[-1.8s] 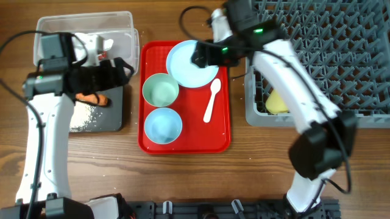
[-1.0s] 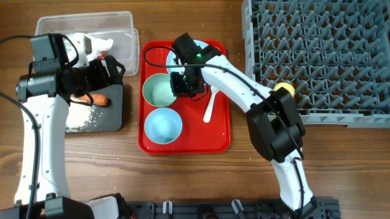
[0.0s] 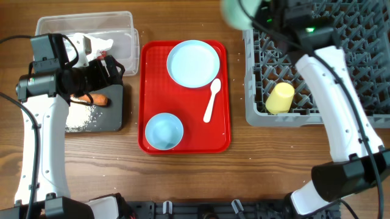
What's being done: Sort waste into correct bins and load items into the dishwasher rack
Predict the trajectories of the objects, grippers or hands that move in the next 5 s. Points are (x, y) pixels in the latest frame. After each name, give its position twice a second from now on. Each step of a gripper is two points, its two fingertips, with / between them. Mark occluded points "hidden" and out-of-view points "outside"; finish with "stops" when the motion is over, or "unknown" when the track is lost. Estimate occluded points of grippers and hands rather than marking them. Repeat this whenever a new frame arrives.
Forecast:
green bowl: (239, 10) (254, 9) (270, 8) (285, 7) (278, 18) (271, 29) (267, 35) (266, 36) (266, 36) hidden hidden
blue bowl: (164, 131) (164, 131) (164, 131) (164, 131) (164, 131) (164, 131) (164, 131) (164, 131) (164, 131) (181, 113) (209, 82)
robot's right gripper: (275, 13)/(275, 13) (301, 8)/(302, 9) (295, 4)/(295, 4) (291, 13)/(293, 13) (275, 18)/(287, 15) (264, 23)/(279, 19) (239, 23)/(258, 15) (178, 90)/(193, 83) (171, 117)/(184, 114) (175, 119)/(183, 117) (179, 119)/(179, 119)

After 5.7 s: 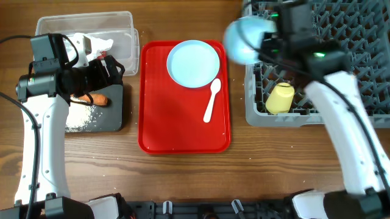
blue bowl: (248, 40) hidden hidden (296, 43) (294, 48) (292, 52) (285, 54) (277, 66) (271, 71) (266, 75) (266, 75)
robot's right gripper: (270, 46)/(271, 46) (318, 46)/(319, 46) (306, 45)/(306, 45) (310, 37)/(310, 37) (294, 43)/(295, 43) (297, 46)/(297, 45) (282, 51)/(285, 48) (268, 61)/(280, 46) (253, 62)/(268, 43) (228, 61)/(248, 43) (183, 71)/(196, 63)

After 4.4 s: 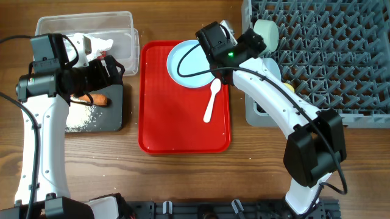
light blue plate: (193, 63) (193, 63) (193, 63) (193, 63) (193, 63) (195, 63) (201, 53) (209, 40) (217, 26) (247, 26) (282, 28)
robot's right gripper: (241, 56)/(259, 38) (183, 75)/(195, 64) (199, 56)/(215, 53) (200, 63)/(223, 59) (205, 68)/(219, 66) (212, 72)/(225, 70) (216, 73)/(221, 73) (218, 70)/(218, 70) (241, 27)/(241, 27) (334, 4)/(334, 4) (342, 9)/(343, 9)

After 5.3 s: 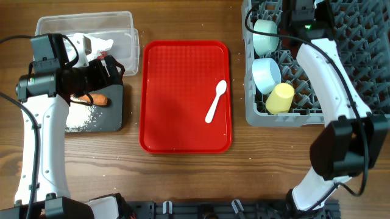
light blue plate: (303, 29) (302, 34) (302, 37) hidden (302, 38) stops
white spoon: (216, 101) (216, 101) (216, 101) (216, 101) (216, 101) (215, 101) (215, 101) (217, 101) (243, 63) (324, 56) (330, 65)
robot's right gripper: (328, 14)/(329, 13) (321, 21)/(333, 15) (298, 20)/(332, 11) (207, 54)/(235, 47) (202, 108)/(225, 104) (206, 101)/(222, 98) (215, 99)/(216, 98) (215, 97)/(216, 97) (242, 56)/(244, 56) (324, 49)/(327, 49) (337, 59)/(340, 59)

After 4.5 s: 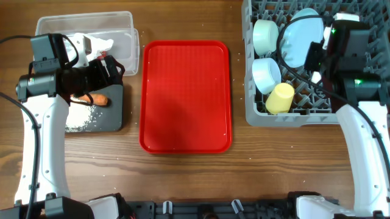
white spoon: (324, 56) (330, 65) (328, 73) (317, 85) (314, 87) stops
robot's right gripper: (324, 49)/(327, 49) (337, 59)/(340, 59) (327, 66)/(330, 66) (312, 67)/(327, 69) (307, 55)/(322, 57) (279, 53)/(302, 49) (290, 78)/(327, 74) (301, 66)/(343, 63) (283, 99)/(318, 96) (278, 110)/(310, 107) (275, 113)/(305, 111)

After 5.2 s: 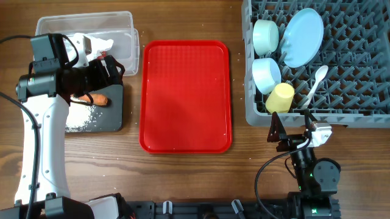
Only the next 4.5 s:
robot's left gripper: (96, 80)/(123, 69) (91, 78)/(119, 68) (92, 87)/(123, 86) (100, 105)/(132, 107) (97, 112)/(129, 113) (99, 116)/(130, 116) stops

